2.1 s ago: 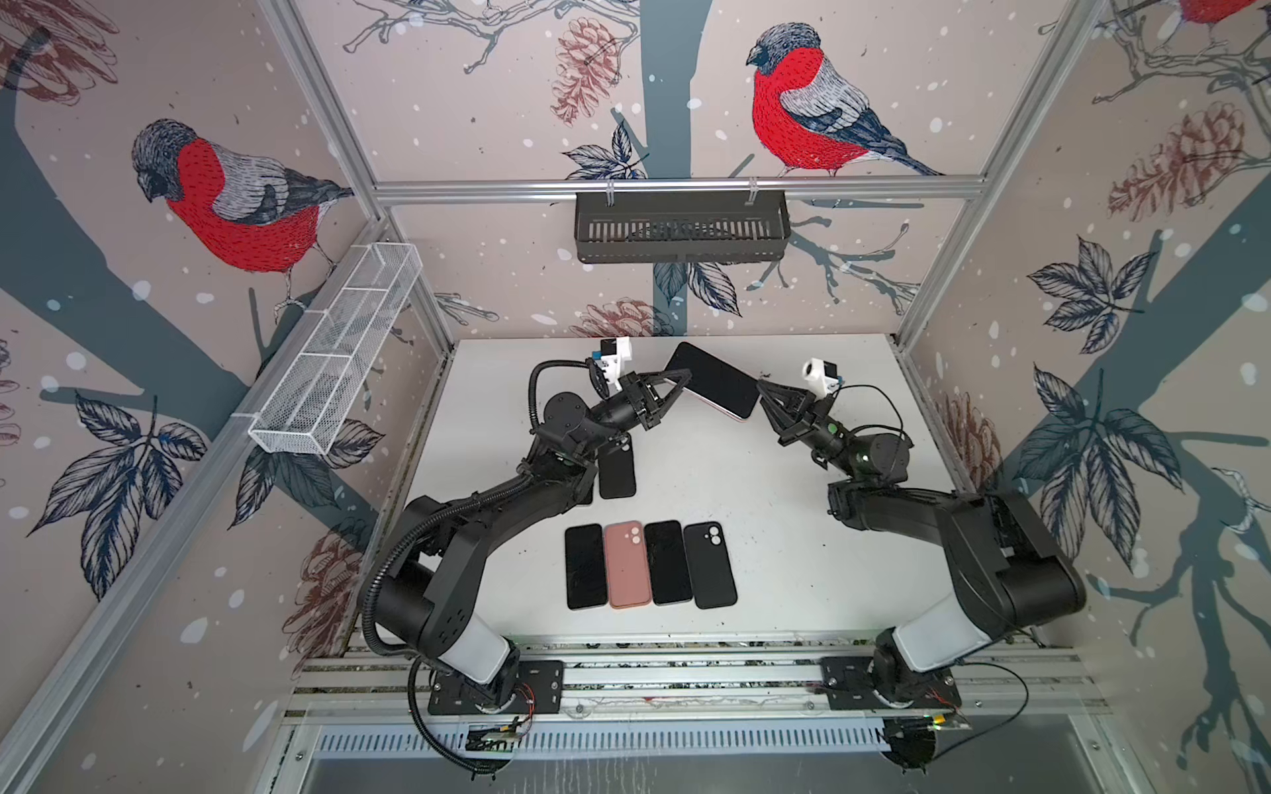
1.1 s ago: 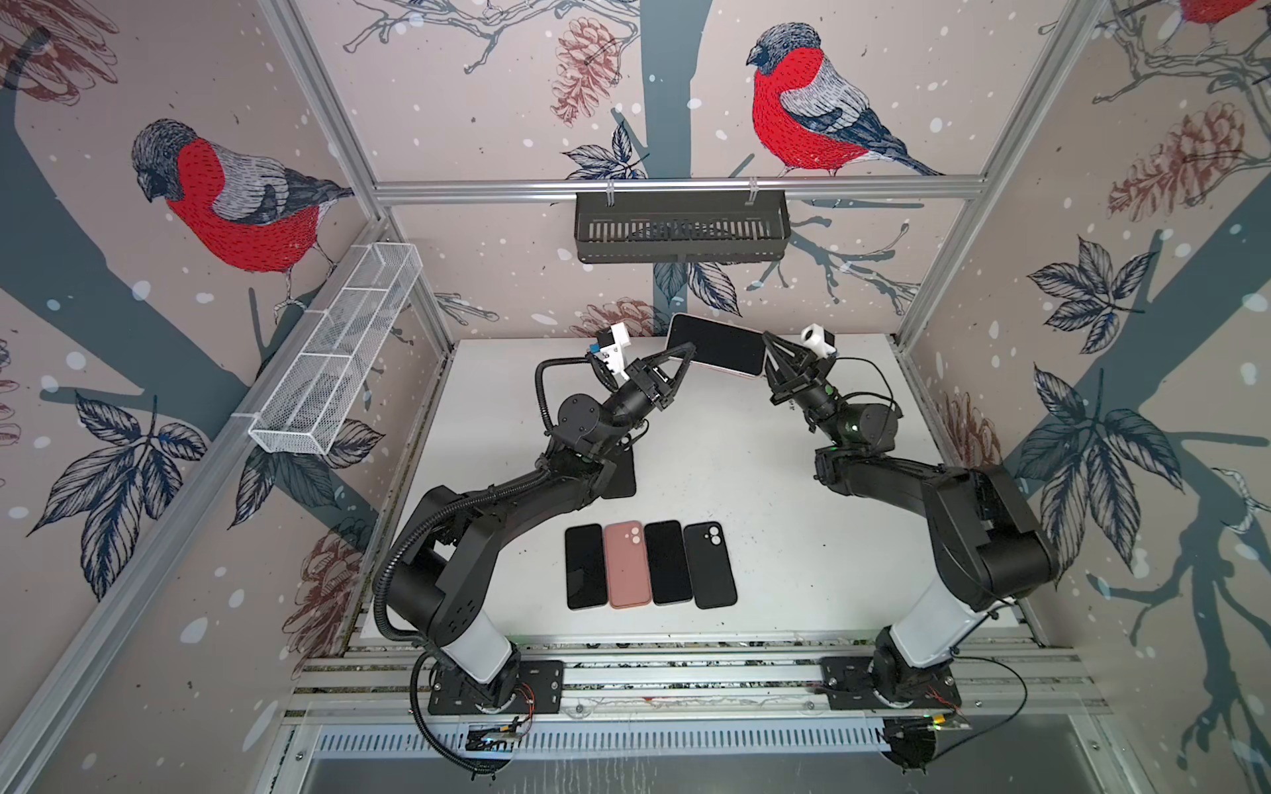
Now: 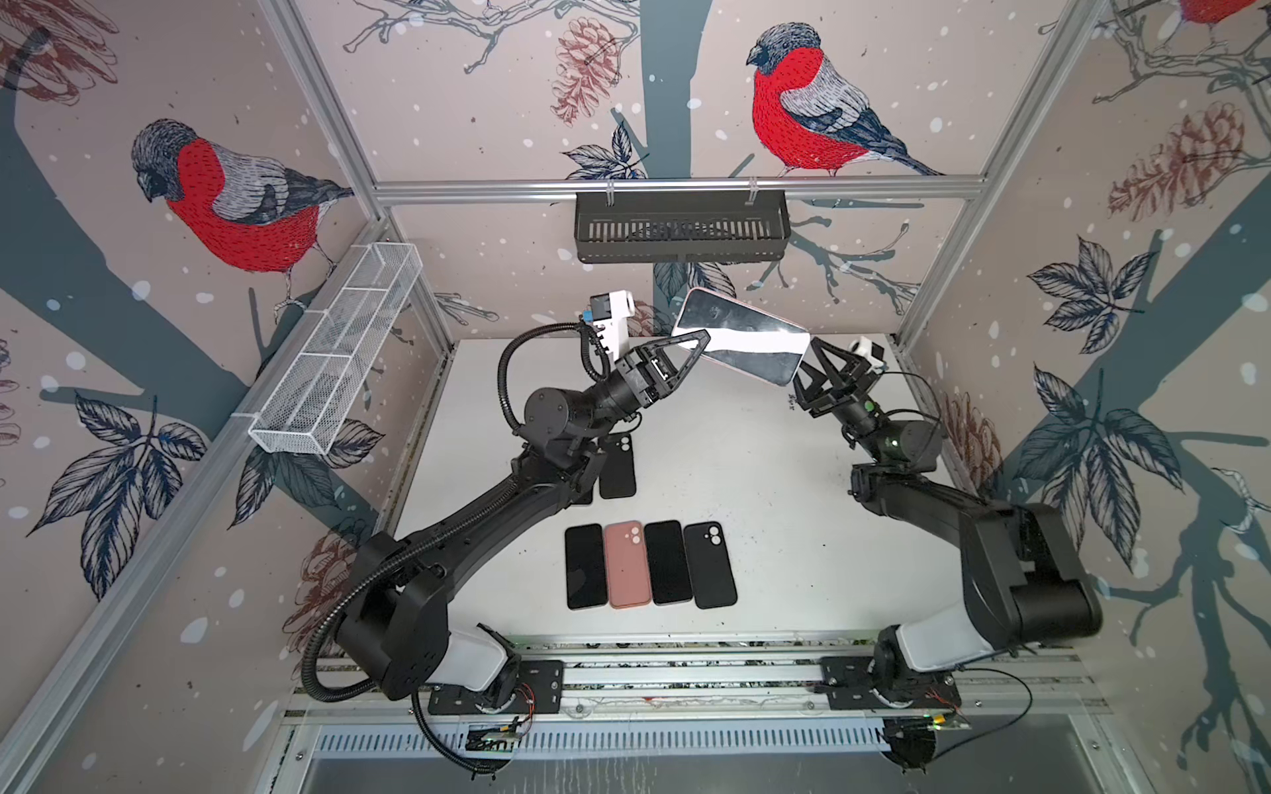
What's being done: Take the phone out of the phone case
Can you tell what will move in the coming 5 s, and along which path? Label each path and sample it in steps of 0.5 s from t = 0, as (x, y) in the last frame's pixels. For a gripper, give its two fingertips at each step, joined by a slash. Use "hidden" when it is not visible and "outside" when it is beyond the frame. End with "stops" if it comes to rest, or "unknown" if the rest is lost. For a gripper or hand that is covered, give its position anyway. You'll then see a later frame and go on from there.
black phone: (741, 335) (736, 356) (735, 361) (735, 361) (739, 357) (745, 384) (748, 411) (749, 441) (743, 451) hidden hidden
pink phone case: (741, 335) (736, 357) (735, 363) (735, 363) (739, 359) (745, 386) (748, 414) (749, 445) (743, 455) hidden hidden
robot's left gripper: (707, 334)/(706, 334) (706, 348)/(707, 347) (706, 354)/(707, 352) (707, 355)/(707, 353) (712, 354)/(712, 352) (721, 375)/(721, 373) (718, 395)/(724, 384) (689, 387)/(706, 376) (730, 416)/(767, 436) (741, 454)/(773, 478) (740, 454)/(764, 472)
robot's right gripper: (812, 341)/(788, 356) (792, 386)/(788, 389) (775, 398)/(771, 401) (776, 397)/(771, 399) (773, 393)/(769, 396) (778, 393)/(774, 397) (775, 424)/(775, 425) (776, 450)/(776, 452) (767, 461)/(768, 463) stops

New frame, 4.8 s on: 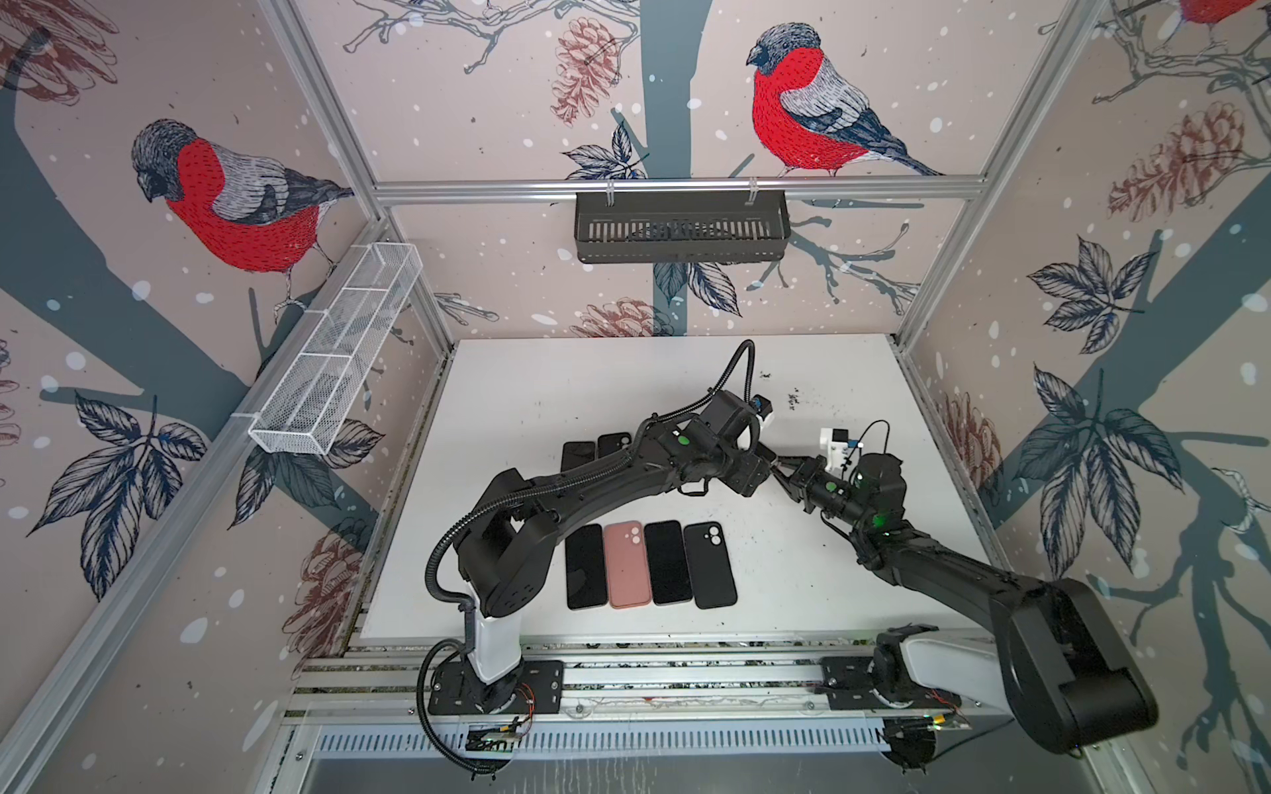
pink phone case: hidden hidden (740, 465) (738, 473) (722, 476) (704, 473) (693, 472) stops
robot's left gripper: (738, 454)/(767, 475) (734, 449)/(751, 460) (733, 453)/(737, 456) (685, 455)/(688, 459) (674, 471)/(676, 475) (665, 474)/(671, 494) (653, 459)/(665, 498) (632, 418)/(665, 454) (586, 431)/(637, 444) (555, 448)/(609, 451) (545, 462)/(598, 463)
robot's right gripper: (765, 459)/(765, 461) (760, 463)/(761, 465) (758, 468)/(758, 470) (765, 481)/(766, 483) (745, 490)/(745, 492) (728, 486)/(729, 488) (711, 473)/(713, 497) (714, 472)/(727, 506) (705, 468)/(735, 478) (704, 475)/(719, 474) (705, 462)/(709, 462)

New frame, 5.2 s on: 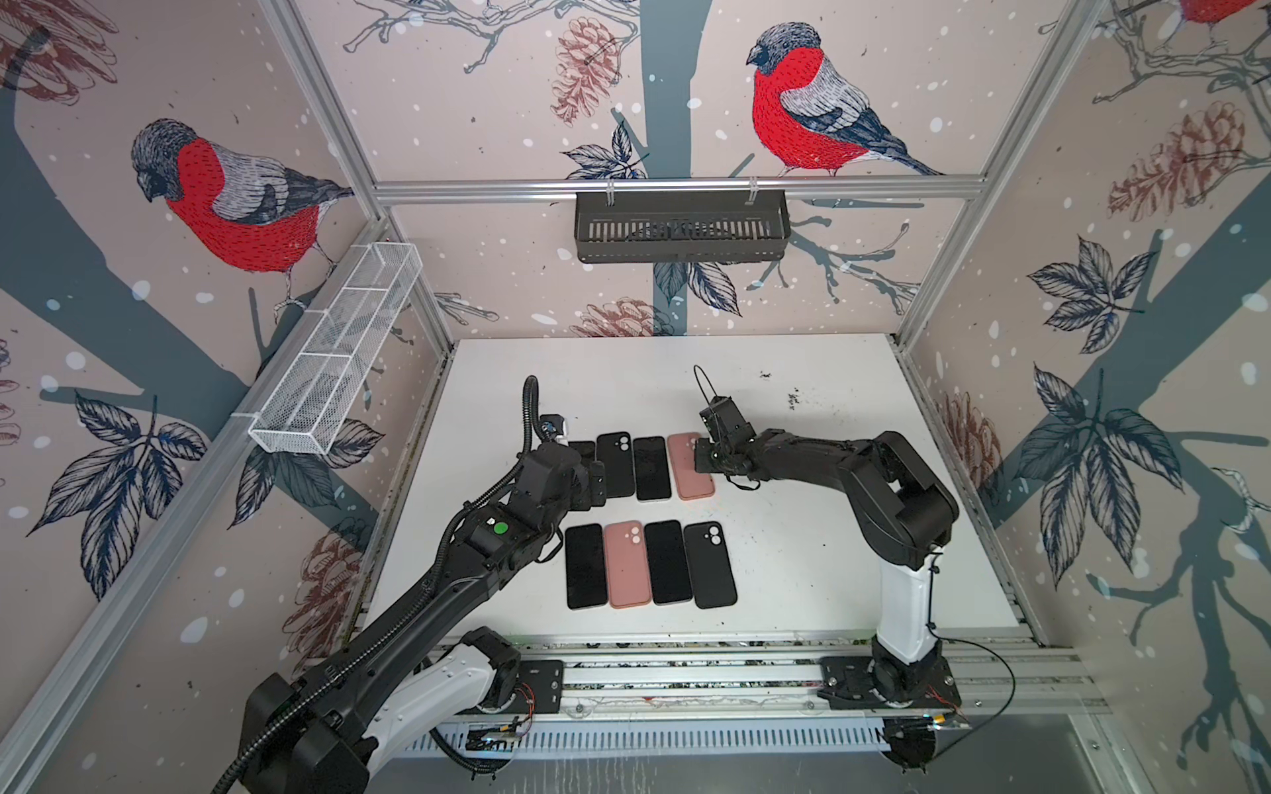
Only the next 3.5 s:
robot's left gripper: (545, 466)/(598, 465) (544, 483)/(595, 477) (544, 485)/(594, 478) (519, 486)/(569, 470) (468, 489)/(516, 467) (476, 473)/(525, 462) (484, 449)/(533, 443) (486, 448)/(534, 442)
robot's right gripper: (702, 458)/(704, 458) (693, 459)/(696, 459) (680, 458)/(705, 459) (736, 429)/(783, 430) (847, 433)/(895, 449) (854, 435)/(907, 446) (841, 445)/(893, 454) (848, 438)/(899, 451)

